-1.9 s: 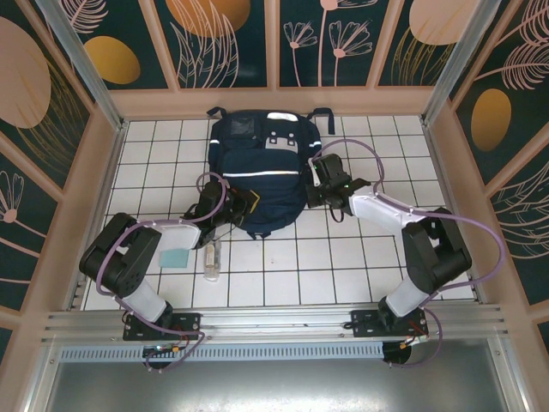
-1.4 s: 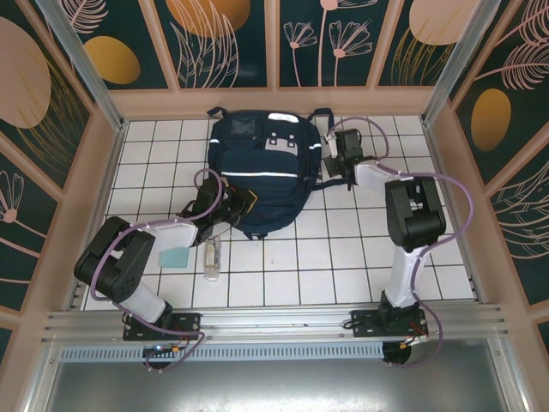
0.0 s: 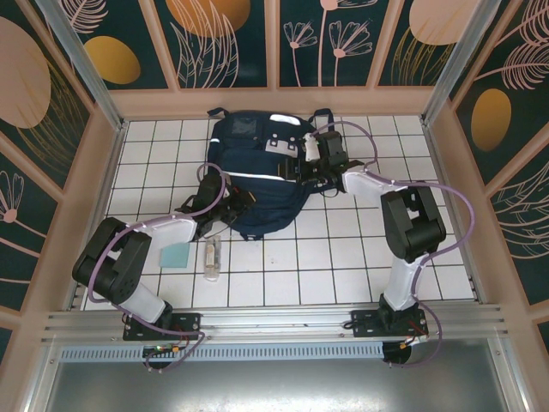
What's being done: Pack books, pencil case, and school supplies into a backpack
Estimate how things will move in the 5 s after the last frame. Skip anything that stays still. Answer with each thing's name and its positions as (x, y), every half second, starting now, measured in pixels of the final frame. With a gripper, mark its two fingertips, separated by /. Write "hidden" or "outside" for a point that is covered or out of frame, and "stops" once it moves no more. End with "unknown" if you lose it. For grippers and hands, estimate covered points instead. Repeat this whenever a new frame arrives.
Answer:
navy backpack: (262, 172) (256, 169) (254, 167) (253, 166) (254, 163) stops
robot's left gripper: (242, 198)/(243, 198) (221, 198)/(221, 198) (216, 195)/(216, 195) (212, 192)/(213, 191) (213, 190)/(214, 189) (216, 189)/(216, 188) (217, 187)/(217, 186) (219, 187)/(219, 186) (220, 187)/(220, 186) (224, 187)/(224, 187) (230, 186)/(231, 185)
robot's right gripper: (281, 166)/(299, 164) (291, 176)/(305, 171) (281, 183)/(289, 176) (283, 192)/(291, 182) (286, 189)/(286, 189) (300, 166)/(300, 166) (298, 168)/(305, 163) (277, 162)/(292, 155) (266, 169)/(283, 164) (261, 181)/(278, 175) (250, 206)/(266, 199)

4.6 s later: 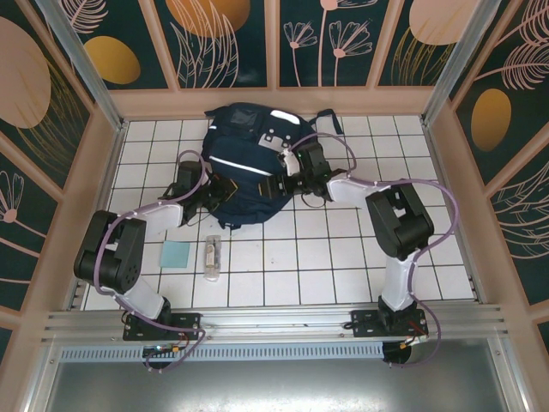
navy backpack: (256, 162) (257, 162) (258, 162) (258, 161) (256, 161) (255, 161) (259, 162) (266, 164) (273, 166) (281, 169) (288, 170)
robot's left gripper: (226, 187)/(227, 187) (230, 186)/(231, 184) (216, 188)/(227, 180) (239, 186)/(252, 182) (250, 195)/(264, 190) (254, 191)/(264, 188) (255, 191)/(256, 191) (251, 190)/(251, 190) (236, 191)/(236, 191) (267, 197)/(267, 197) (294, 195)/(294, 195)
robot's right gripper: (260, 187)/(277, 181) (251, 205)/(268, 198) (281, 177)/(295, 178) (278, 170)/(286, 172) (280, 169)/(280, 169) (276, 169)/(276, 169) (277, 170)/(277, 170) (285, 168)/(285, 168) (303, 167)/(303, 167) (325, 157)/(331, 159) (331, 163)/(344, 173)

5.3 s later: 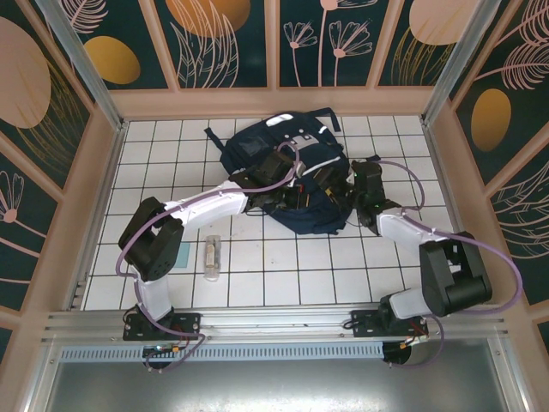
clear plastic case: (212, 257) (212, 257) (212, 257) (212, 257) (212, 257) (212, 258) (211, 258) (211, 258) (230, 230) (254, 199) (278, 186)
robot's left gripper: (296, 197)/(297, 197) (284, 196)/(285, 196) (263, 191)/(263, 191) (253, 178)/(253, 178) (212, 167)/(239, 166) (189, 202)/(220, 194) (189, 248)/(214, 240) (191, 246)/(204, 242) (217, 209)/(227, 204) (234, 187)/(243, 180) (238, 187)/(247, 178)
robot's right gripper: (317, 173)/(328, 184) (319, 176)/(320, 176) (324, 176)/(324, 176) (314, 178)/(314, 178) (307, 172)/(320, 178) (312, 163)/(334, 174) (308, 166)/(331, 178) (306, 169)/(329, 181) (281, 186)/(301, 187) (258, 203)/(275, 197) (252, 203)/(256, 201)

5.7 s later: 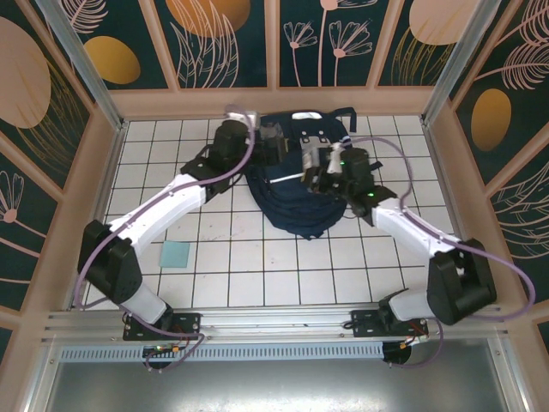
navy backpack: (296, 171) (296, 171) (296, 171) (296, 169) (297, 172) (295, 172) (290, 170) (285, 167) stops
clear plastic case: (311, 167) (383, 176) (378, 184) (365, 185) (335, 178) (319, 174) (310, 171) hidden hidden hidden hidden
robot's left gripper: (240, 143)/(269, 137) (280, 169)/(305, 182) (282, 174)/(299, 185) (297, 169)/(298, 169) (305, 165)/(305, 165) (296, 156)/(296, 156) (298, 153)/(298, 153) (295, 152)/(296, 152) (263, 155)/(293, 151) (181, 195)/(208, 179) (161, 246)/(182, 221)
robot's right gripper: (305, 171)/(310, 171) (372, 179)/(376, 181) (370, 188)/(374, 191) (355, 189)/(358, 191) (323, 182)/(326, 185) (301, 157)/(306, 165) (309, 161)/(315, 167) (300, 164)/(303, 167) (317, 169)/(342, 179) (326, 170)/(351, 180) (319, 182)/(342, 192)

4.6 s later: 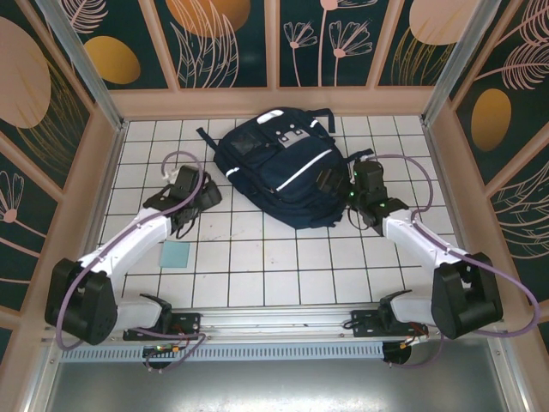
light blue sticky note pad: (175, 254) (175, 254) (175, 254) (179, 247) (184, 241) (187, 235) (186, 236) (201, 214) (233, 192) (254, 185) (260, 183)
robot's left gripper: (171, 206)/(197, 188) (162, 255)/(180, 228) (156, 259)/(166, 230) (158, 260)/(170, 232) (171, 228)/(185, 202) (169, 247)/(184, 222) (171, 247)/(182, 228) (182, 231)/(189, 212) (225, 199)/(230, 178) (240, 192)/(244, 170) (248, 195)/(252, 166)
robot's right gripper: (325, 175)/(349, 185) (318, 183)/(342, 193) (319, 181)/(343, 191) (324, 181)/(349, 191) (322, 182)/(347, 193) (320, 185)/(345, 195) (319, 183)/(343, 192) (284, 186)/(307, 188) (248, 193)/(265, 190) (250, 186)/(263, 185) (254, 177)/(256, 177)

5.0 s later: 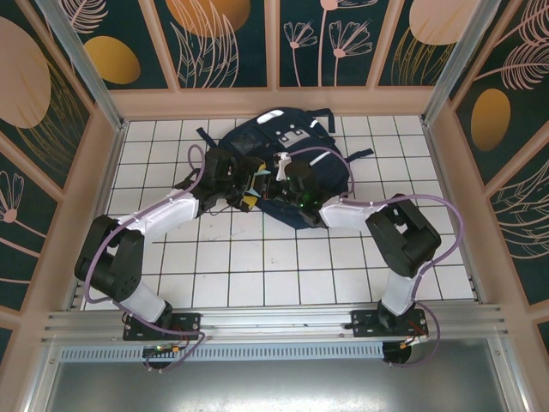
navy backpack: (284, 167) (284, 167) (284, 167) (284, 167) (285, 167) (287, 169) (286, 170) (282, 170) (291, 174) (295, 175) (296, 175)
light blue sticky note pad: (260, 183) (301, 176) (348, 181) (373, 187) (359, 188) (335, 179) (318, 174) (309, 171) (314, 174) hidden hidden
robot's left gripper: (248, 195)/(252, 166) (243, 176)/(259, 152) (282, 159)/(311, 159) (288, 168)/(312, 181) (297, 169)/(297, 169) (298, 160)/(299, 160) (296, 155)/(298, 156) (291, 153)/(292, 153) (298, 153)/(299, 153) (289, 143)/(319, 142) (225, 161)/(252, 151)
robot's right gripper: (254, 177)/(256, 177) (303, 170)/(305, 171) (368, 170)/(370, 171) (372, 187)/(374, 189) (366, 188)/(368, 189) (331, 176)/(333, 178) (304, 161)/(305, 162) (296, 158)/(299, 162) (328, 156)/(340, 165) (342, 173)/(355, 182) (342, 181)/(355, 192)

